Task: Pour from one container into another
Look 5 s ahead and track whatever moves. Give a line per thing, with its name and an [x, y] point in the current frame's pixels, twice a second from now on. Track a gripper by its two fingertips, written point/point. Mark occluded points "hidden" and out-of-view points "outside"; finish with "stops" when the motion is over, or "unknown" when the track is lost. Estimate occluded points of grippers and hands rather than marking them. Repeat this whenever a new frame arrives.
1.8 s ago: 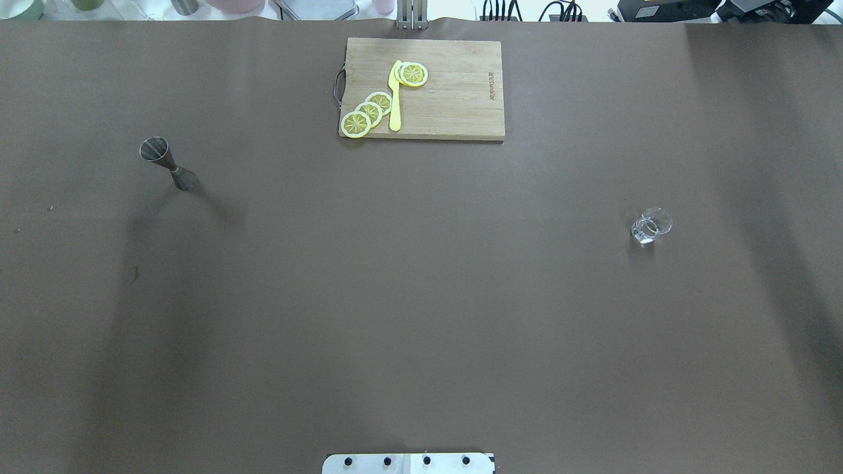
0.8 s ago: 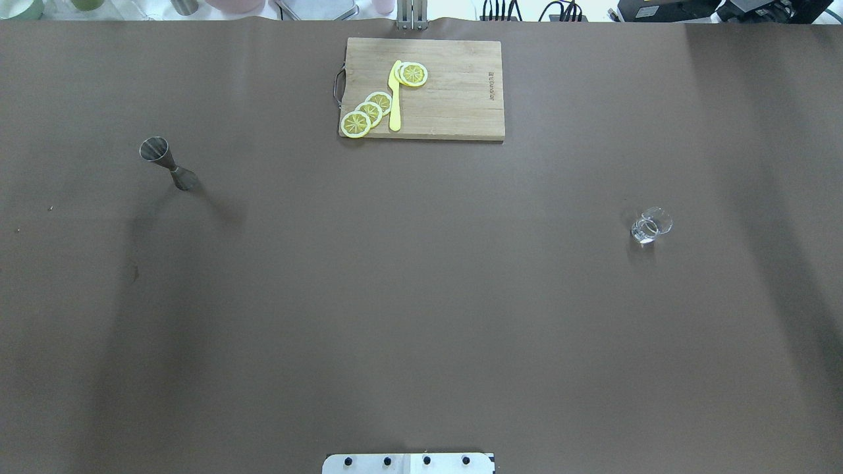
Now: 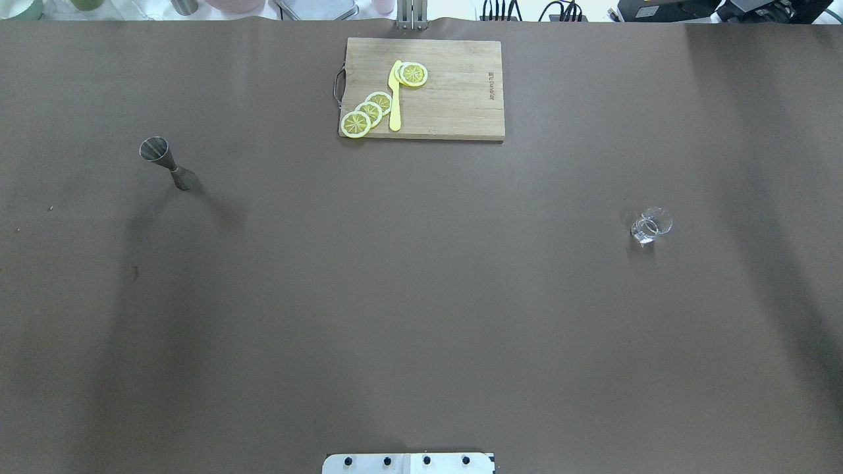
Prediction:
robot's left gripper: outside outside outside outside outside outside [33, 239]/[80, 239] [97, 261]/[145, 269] [139, 273]/[186, 289] [149, 262]/[197, 277] [160, 222]/[209, 233]

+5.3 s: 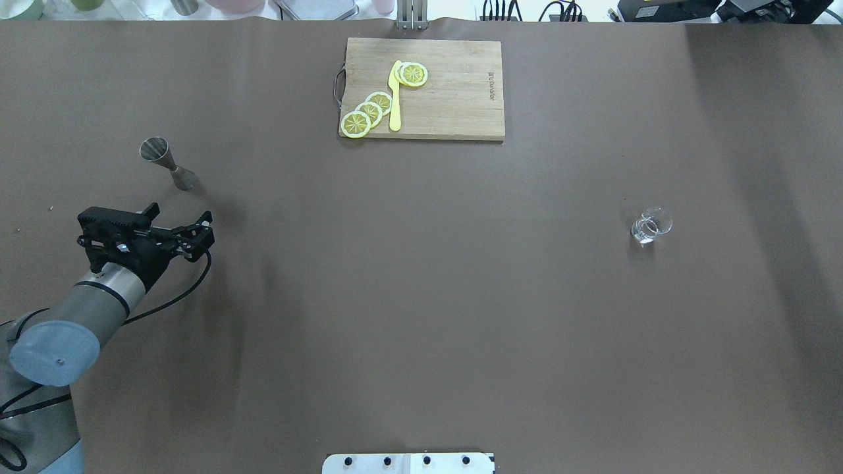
robot's left gripper: [161, 207]/[210, 215] [159, 186]/[209, 192] [146, 184]/[195, 189] [148, 173]/[197, 177] [151, 168]/[200, 171] [148, 163]/[196, 165] [153, 163]/[200, 164] stops
robot's right gripper: outside [840, 143]/outside [833, 160]/outside [835, 164]/outside [791, 179]/[833, 158] [753, 191]/[799, 179] [727, 209]/[775, 203] [721, 220]/[766, 213] [717, 216]/[759, 207] [703, 221]/[738, 203] [701, 251]/[730, 224]

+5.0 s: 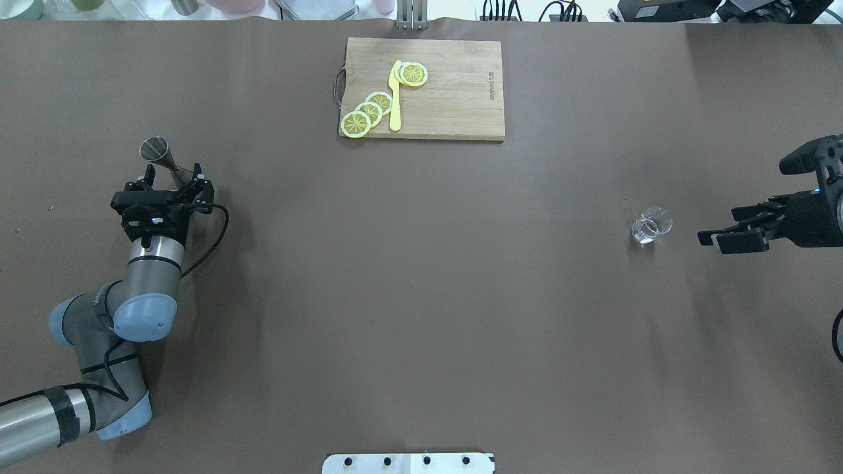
steel jigger: [167, 163] [167, 163] [167, 163] [167, 163] [167, 163] [167, 163] [167, 163] [167, 163] [169, 163] [173, 160] [184, 146]
robot's left gripper: [157, 165]/[201, 164] [156, 163]/[200, 163] [155, 164]/[199, 164] [156, 165]/[194, 165] [158, 165]/[194, 165] [159, 162]/[194, 163] [162, 161]/[193, 162] [165, 156]/[196, 157] [167, 156]/[192, 156] [176, 155]/[187, 156] [179, 142]/[191, 142]
robot's right gripper: [701, 251]/[730, 224] [707, 255]/[731, 220] [695, 245]/[718, 208] [680, 233]/[703, 196] [679, 232]/[702, 196] [679, 232]/[701, 196] [672, 237]/[695, 201] [659, 238]/[683, 202] [649, 235]/[672, 200] [644, 237]/[667, 202] [641, 240]/[664, 205]

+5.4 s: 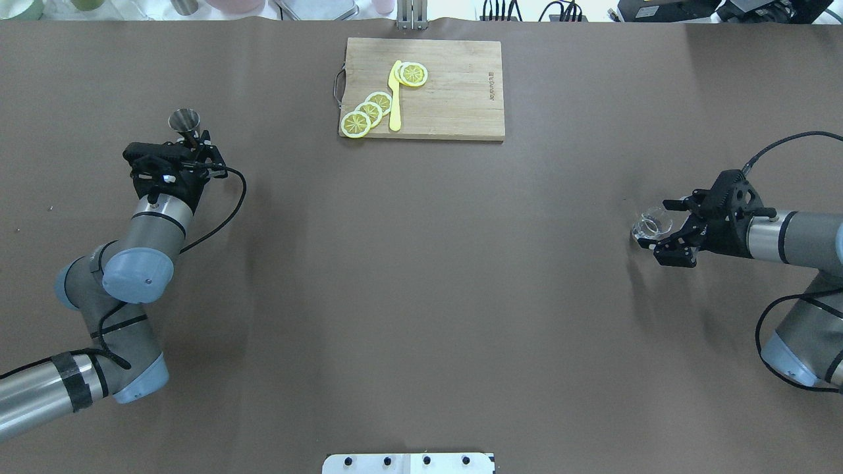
steel jigger: [192, 136] [224, 135] [274, 150] [301, 172] [327, 195] [354, 206] [380, 210] [392, 221] [421, 215] [428, 217] [437, 218]
robot's left gripper: [198, 131]/[209, 133] [238, 132]/[249, 136] [280, 149]/[290, 155] [308, 164]/[317, 172] [345, 205]/[353, 213] [368, 213]/[375, 223] [392, 218]/[398, 228] [401, 230]/[407, 241] [427, 225]/[433, 236] [438, 229]/[444, 240] [443, 231]/[449, 243]
robot's right gripper: [639, 242]/[662, 207] [639, 243]/[662, 208] [641, 245]/[664, 211] [642, 244]/[664, 212] [640, 244]/[662, 212] [637, 243]/[659, 211] [635, 242]/[658, 211] [634, 243]/[657, 212] [632, 241]/[654, 212] [631, 237]/[649, 214] [632, 234]/[646, 215]

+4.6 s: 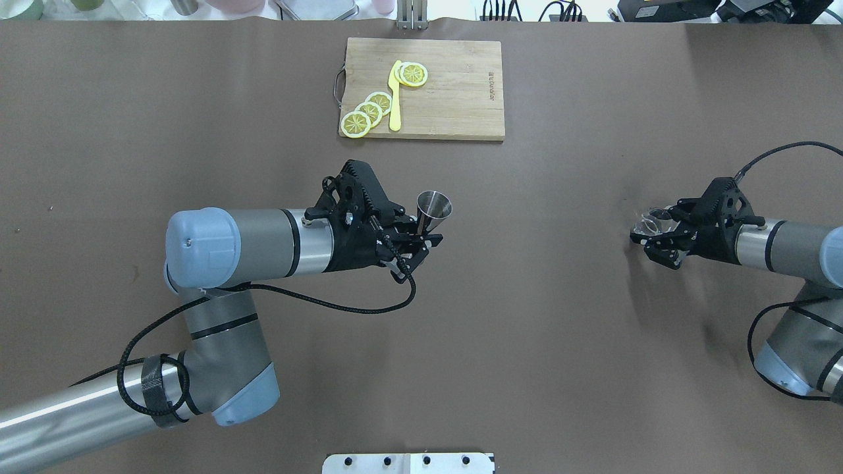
steel jigger: [429, 217] [438, 218] [447, 216] [447, 213] [448, 212] stops
small clear glass cup: [651, 226] [650, 226] [649, 226] [650, 224] [651, 222] [655, 217] [655, 195] [664, 181] [667, 176] [671, 174] [668, 167]
robot's left gripper: [438, 230]/[444, 241] [444, 231]/[450, 243] [455, 225]/[461, 237] [458, 222]/[464, 235] [458, 221]/[464, 233] stops
robot's right gripper: [631, 237]/[648, 214] [632, 234]/[646, 215] [631, 233]/[645, 215] [630, 232]/[644, 214] [633, 233]/[646, 214] [638, 228]/[647, 206] [639, 204]/[647, 179] [646, 195]/[653, 170] [649, 194]/[656, 169] [656, 193]/[662, 169] [651, 184]/[656, 159]

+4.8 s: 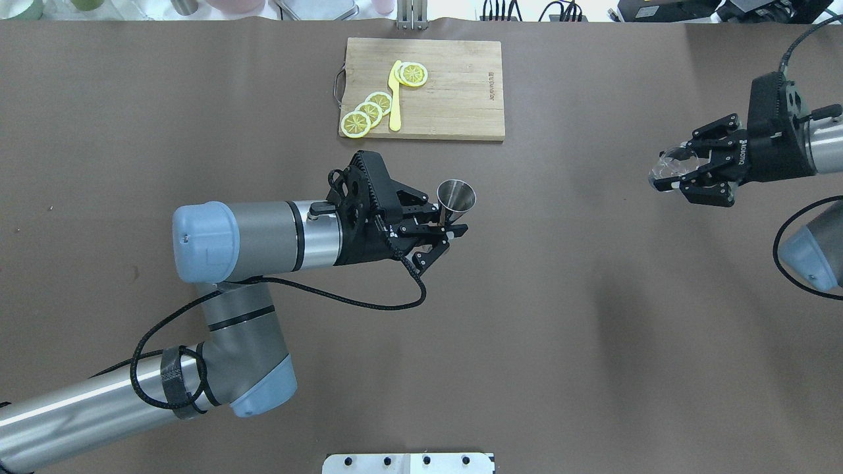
small clear glass cup: [673, 170] [657, 161] [632, 144] [592, 113] [565, 117] [548, 126] [533, 146] [522, 168] [516, 178] [515, 174] [514, 169]
robot's right gripper: [655, 186]/[660, 161] [643, 182]/[646, 156] [600, 157]/[602, 129] [576, 136]/[578, 107] [549, 141]/[549, 109] [522, 156]/[520, 123] [515, 175]/[510, 140] [517, 198]/[508, 163] [512, 209]/[502, 175] stops

